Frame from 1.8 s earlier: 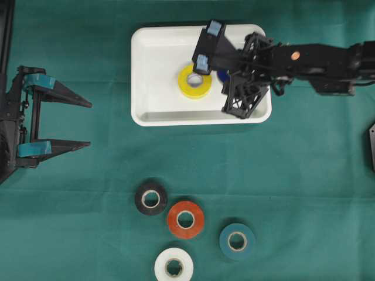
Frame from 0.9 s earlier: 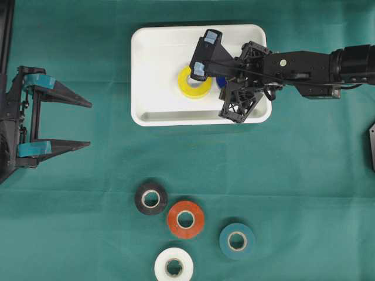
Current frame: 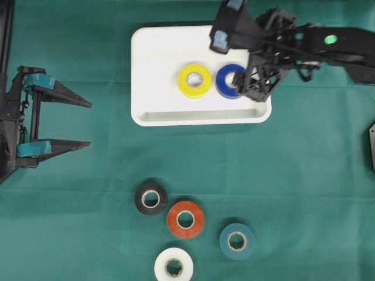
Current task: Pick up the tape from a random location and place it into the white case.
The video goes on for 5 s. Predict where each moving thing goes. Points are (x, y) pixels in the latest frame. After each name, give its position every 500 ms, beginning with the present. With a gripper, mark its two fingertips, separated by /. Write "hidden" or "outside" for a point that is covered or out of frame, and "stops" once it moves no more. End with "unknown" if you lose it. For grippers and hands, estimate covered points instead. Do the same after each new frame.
robot's left gripper: (91, 102)/(88, 148) (91, 102)/(88, 148) (91, 102)/(88, 148) (90, 102)/(87, 148) (89, 102)/(87, 148) (90, 102)/(87, 148) (90, 103)/(87, 148) (89, 130)/(79, 177) (88, 139)/(75, 185) (105, 151)/(91, 197) (163, 168)/(151, 214)
robot's right gripper: (230, 76)/(249, 41) (235, 69)/(254, 31) (212, 136)/(221, 93) (235, 142)/(241, 97) (287, 141)/(289, 94) (305, 146)/(305, 104) stops

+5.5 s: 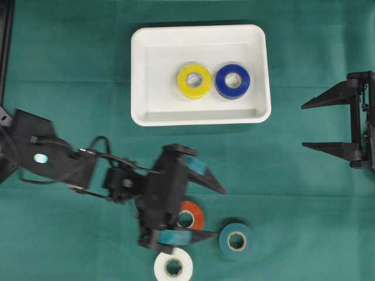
robot's left gripper: (226, 191)/(214, 240) (262, 205)/(252, 255) (265, 208)/(258, 256) (264, 205)/(260, 253) (263, 206)/(260, 255) (260, 206)/(257, 254) (249, 207)/(248, 251) (239, 208)/(240, 247) (238, 210)/(239, 243) (235, 221)/(235, 229) (234, 225)/(234, 233)

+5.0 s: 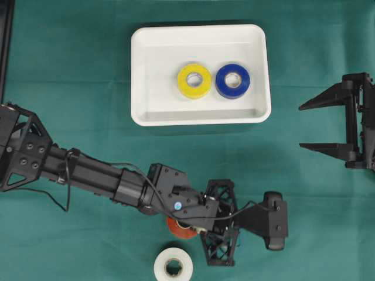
teal tape roll: (233, 241) (238, 248) (245, 251) (248, 251) (247, 251) (240, 249) (213, 243) (171, 232) (145, 216) (149, 200) (157, 157)
robot's left gripper: (233, 226)/(233, 234) (239, 232)/(239, 241) (244, 232)/(244, 242) (249, 232)/(248, 242) (249, 231)/(248, 242) (244, 230)/(244, 241) (219, 224)/(219, 234) (175, 210)/(175, 220) (144, 200)/(144, 210) (147, 195)/(147, 204) (158, 135)/(160, 143)

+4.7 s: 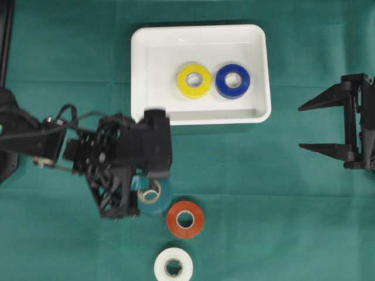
teal tape roll: (150, 193) (158, 134) (158, 89) (157, 75) (157, 76) (157, 76) (157, 82) (159, 90) (159, 91) (159, 93) (163, 97)
robot's left gripper: (153, 174)/(153, 184) (158, 112)/(161, 120) (155, 69)/(159, 76) (151, 62)/(156, 69) (151, 62)/(156, 69) (151, 63)/(156, 69) (150, 66)/(154, 72) (154, 78)/(158, 84) (153, 81)/(157, 86) (153, 79)/(160, 89) (144, 73)/(164, 99)

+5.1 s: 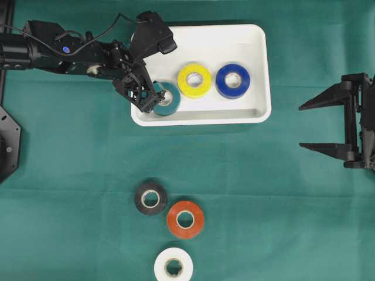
robot's left gripper: (144, 73)/(164, 99) (142, 60)/(163, 89) (149, 81)/(166, 114) (171, 135)/(177, 175) (167, 142)/(171, 183) (177, 150)/(171, 195) (167, 145)/(159, 191) (133, 132)/(123, 181) (90, 121)/(79, 171) (82, 123)/(71, 171) (82, 124)/(71, 172)
robot's right gripper: (301, 147)/(301, 106) (301, 147)/(301, 106) (301, 147)/(301, 106) (301, 147)/(301, 105) (299, 144)/(300, 102) (300, 142)/(301, 100) (303, 138)/(305, 95) (305, 137)/(307, 94) (306, 137)/(306, 94) (305, 142)/(305, 99) (305, 143)/(304, 99)

